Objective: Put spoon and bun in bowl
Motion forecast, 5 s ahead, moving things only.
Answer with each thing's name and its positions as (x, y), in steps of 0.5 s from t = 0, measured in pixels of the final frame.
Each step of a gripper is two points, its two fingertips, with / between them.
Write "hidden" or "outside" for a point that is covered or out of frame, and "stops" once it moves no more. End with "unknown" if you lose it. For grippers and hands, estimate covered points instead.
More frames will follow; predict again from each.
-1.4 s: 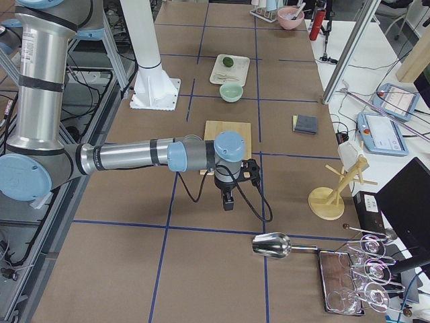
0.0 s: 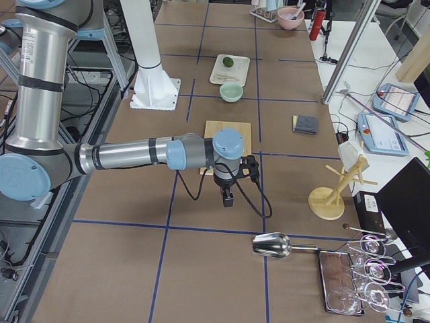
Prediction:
white spoon: (226, 76) (226, 76) (226, 76) (226, 76) (226, 76) (226, 76) (226, 76) (227, 75) (230, 80) (233, 86) (237, 92)
robot's left gripper: (239, 1)/(233, 4) (235, 19)/(230, 21) (230, 36)/(227, 38) (233, 52)/(230, 57) (233, 66)/(230, 73) (231, 73)/(228, 80) (230, 78)/(229, 81) (231, 78)/(230, 79) (236, 80)/(235, 81) (238, 88)/(237, 89) (237, 82)/(233, 87)
robot's right gripper: (221, 180)/(226, 202) (220, 175)/(225, 197) (220, 175)/(225, 196) (220, 175)/(225, 197) (219, 176)/(224, 198) (219, 177)/(223, 199) (219, 177)/(223, 199) (219, 178)/(223, 199) (218, 176)/(222, 197) (217, 170)/(222, 192) (216, 162)/(220, 182)

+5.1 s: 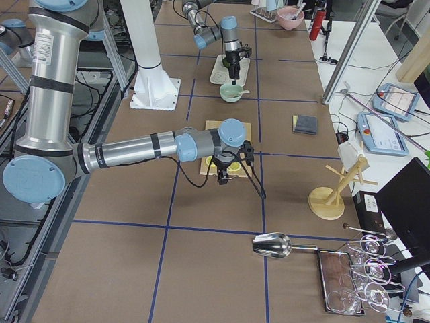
white bun: hidden hidden hidden (224, 137) (224, 137) (224, 137) (225, 127) (226, 106) (228, 86) (227, 86) (227, 92)
robot's left gripper: (237, 81)/(233, 86) (234, 68)/(229, 72) (231, 55)/(225, 59) (230, 52)/(224, 57) (230, 52)/(225, 56) (230, 52)/(225, 56) (230, 52)/(225, 56) (232, 46)/(227, 50) (234, 44)/(229, 48) stops
robot's right gripper: (217, 160)/(220, 180) (218, 137)/(220, 154) (220, 125)/(220, 140) (223, 126)/(222, 138) (224, 131)/(223, 142) (224, 135)/(223, 141) (224, 131)/(224, 132) (227, 100)/(227, 101) (228, 82)/(227, 84) (230, 79)/(226, 87) (231, 81)/(227, 93)

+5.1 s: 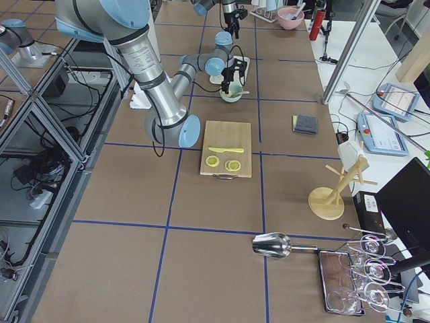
robot's left gripper: (236, 39)/(231, 45) (243, 21)/(235, 26) (241, 0)/(234, 6) outside/(229, 1) outside/(231, 2) outside outside outside/(229, 0) stops
robot's right gripper: (232, 83)/(227, 95) (232, 103)/(229, 117) (230, 132)/(231, 148) (222, 163)/(227, 182) (216, 184)/(222, 205) (214, 188)/(220, 209) (214, 186)/(219, 208) (214, 187)/(218, 209) (214, 188)/(217, 209) (215, 192)/(219, 213) (216, 196)/(221, 217)

